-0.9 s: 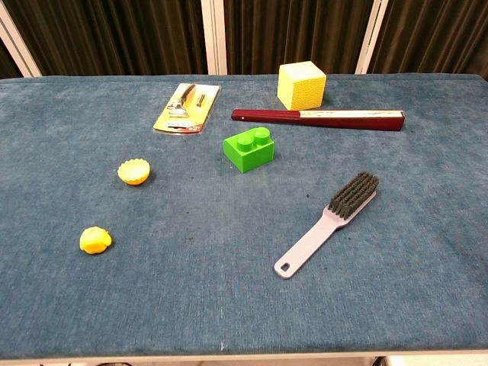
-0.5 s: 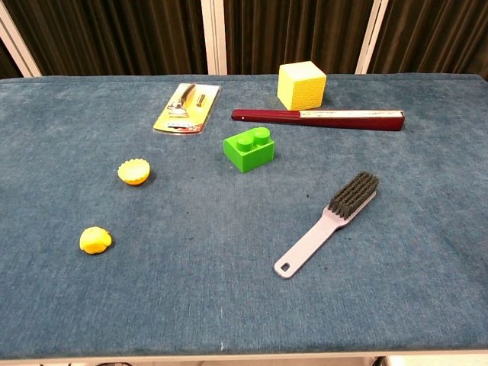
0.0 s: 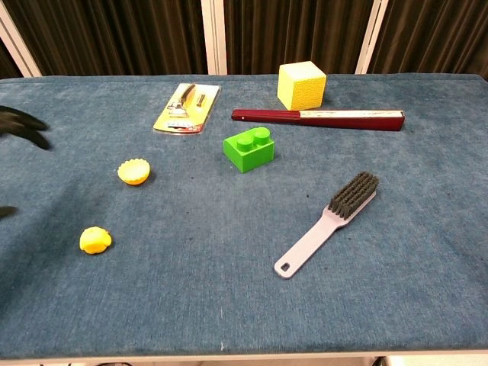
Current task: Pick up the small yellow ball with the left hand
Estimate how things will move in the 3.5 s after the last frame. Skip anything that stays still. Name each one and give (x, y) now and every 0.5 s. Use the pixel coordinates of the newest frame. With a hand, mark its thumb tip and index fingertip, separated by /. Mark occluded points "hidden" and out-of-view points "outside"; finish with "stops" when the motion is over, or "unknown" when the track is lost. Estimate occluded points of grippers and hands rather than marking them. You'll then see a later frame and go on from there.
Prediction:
small yellow ball-shaped toy: (95, 240) (95, 240) (95, 240) (94, 210) (130, 161) (138, 158) (135, 165) (133, 168)
left robot hand: (14, 210)/(49, 147) (72, 240)/(96, 200) (83, 252)/(100, 221) (85, 224)/(98, 196) (123, 173)/(133, 149) (132, 167)/(140, 146) (129, 168)/(141, 150) (87, 127)/(101, 97)

